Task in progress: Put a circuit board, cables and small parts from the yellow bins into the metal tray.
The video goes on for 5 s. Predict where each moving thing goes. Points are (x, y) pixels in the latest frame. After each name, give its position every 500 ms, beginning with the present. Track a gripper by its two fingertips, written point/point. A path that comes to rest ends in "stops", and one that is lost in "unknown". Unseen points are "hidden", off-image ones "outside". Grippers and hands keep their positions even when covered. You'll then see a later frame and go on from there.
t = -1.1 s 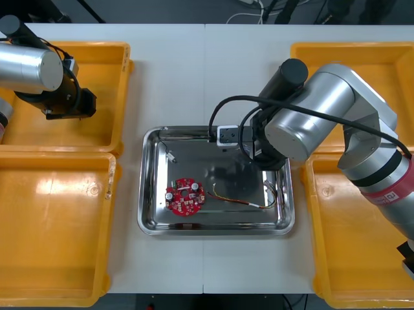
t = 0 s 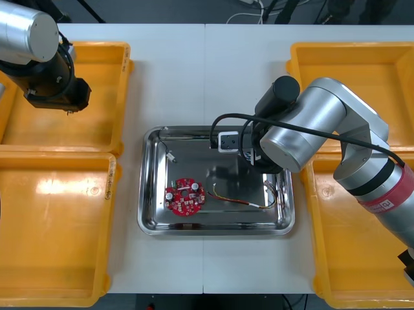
small wired part with white connector: (69, 109) (94, 108) (115, 107) hidden hidden hidden hidden hidden hidden (179, 154) (179, 154)
robot's left gripper: (75, 109)/(70, 109) (97, 106)/(92, 105) (127, 110)/(122, 110) (166, 133)/(162, 132) (182, 149)/(178, 149) (183, 150)/(179, 150) (193, 147)/(174, 148) (194, 146)/(175, 147) (185, 148)/(164, 149) (132, 130)/(109, 134) (81, 118)/(57, 122)
robot's right gripper: (257, 160)/(257, 140) (275, 165)/(277, 145) (287, 140)/(297, 123) (350, 123)/(369, 111) (376, 130)/(398, 124) (385, 145)/(409, 143) (394, 154)/outside (388, 166)/(412, 168) (396, 168)/outside (400, 166)/outside (394, 164)/outside

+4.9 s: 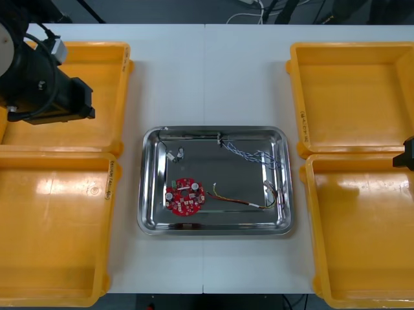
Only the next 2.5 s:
robot's left gripper: (92, 115)/(68, 118) (47, 134)/(22, 139) (20, 160)/outside (18, 177)/outside stops
robot's right gripper: (394, 164)/outside (394, 165)/outside (396, 178)/outside (396, 182)/outside stops

